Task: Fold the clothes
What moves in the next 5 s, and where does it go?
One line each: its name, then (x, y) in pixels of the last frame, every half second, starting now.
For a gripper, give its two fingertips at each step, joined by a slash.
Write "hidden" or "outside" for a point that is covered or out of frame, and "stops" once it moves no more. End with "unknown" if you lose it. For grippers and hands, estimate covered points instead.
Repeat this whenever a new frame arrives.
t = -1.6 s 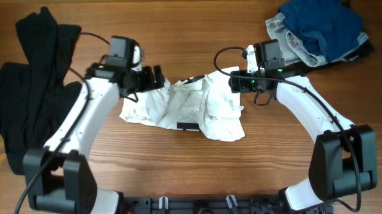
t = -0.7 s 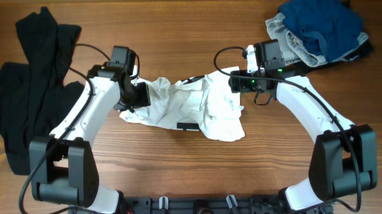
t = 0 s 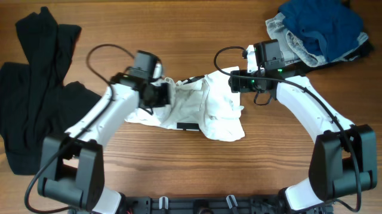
white shirt with black print: (191, 105) (190, 104) (189, 104) (189, 104) (223, 98) (231, 96) (222, 98) (213, 100) (209, 100) (205, 100) (203, 100)
robot's left gripper: (166, 98)/(166, 98) (166, 101)/(192, 103) (113, 78)/(140, 69) (106, 81)/(132, 70) (95, 85)/(123, 74) (82, 88)/(110, 75) stops
robot's right gripper: (230, 82)/(252, 81) (230, 83)/(256, 84) (224, 105)/(246, 107) (219, 109)/(232, 109) (254, 92)/(254, 92) (234, 75)/(235, 75) (178, 114)/(200, 101) (206, 76)/(232, 73) (215, 77)/(215, 77) (164, 82)/(177, 76) (201, 94)/(219, 89)

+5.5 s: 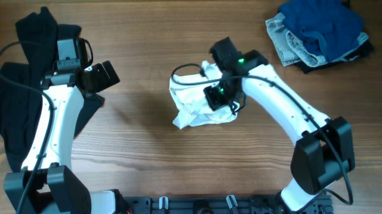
white shirt with black print: (203, 100) (200, 106) (201, 107) (201, 107) (201, 107) (201, 107) (211, 99) (226, 89) (233, 86) (236, 83) (236, 64)
robot's left gripper: (83, 88)/(111, 75) (84, 88)/(111, 75) (84, 88)/(111, 75) (84, 88)/(111, 75) (83, 86)/(111, 73) (83, 86)/(111, 73) (83, 86)/(111, 73) (83, 85)/(111, 72) (76, 86)/(104, 72) stops
robot's right gripper: (211, 105)/(211, 105) (173, 138)/(190, 123) (189, 96)/(202, 88) (201, 91)/(201, 91) (189, 95)/(189, 94) (176, 107)/(192, 97) (212, 106)/(212, 106) (239, 83)/(247, 81) (199, 93)/(222, 81) (206, 99)/(226, 88) (231, 81)/(232, 81)

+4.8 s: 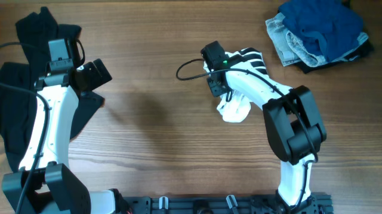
white shirt with black print: (238, 81) (234, 37) (314, 17) (364, 7) (337, 19) (333, 24) (331, 26) stops
robot's right gripper: (224, 86)/(225, 86) (243, 33)/(244, 32) outside outside (284, 31)/(303, 24) outside (321, 20)/(344, 27) outside outside (272, 39)/(310, 28) (261, 105)/(292, 97)

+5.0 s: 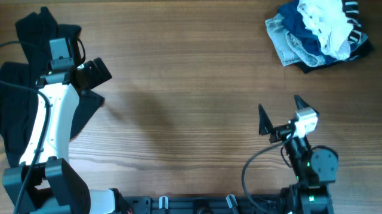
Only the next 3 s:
robot's left gripper: (75, 86)/(102, 71) (75, 86)/(102, 72) (75, 86)/(102, 72) (86, 62)/(117, 54) (94, 107)/(125, 107) (97, 114)/(128, 114) (97, 114)/(128, 114)
robot's right gripper: (261, 103)/(292, 95) (259, 113)/(290, 105) stops

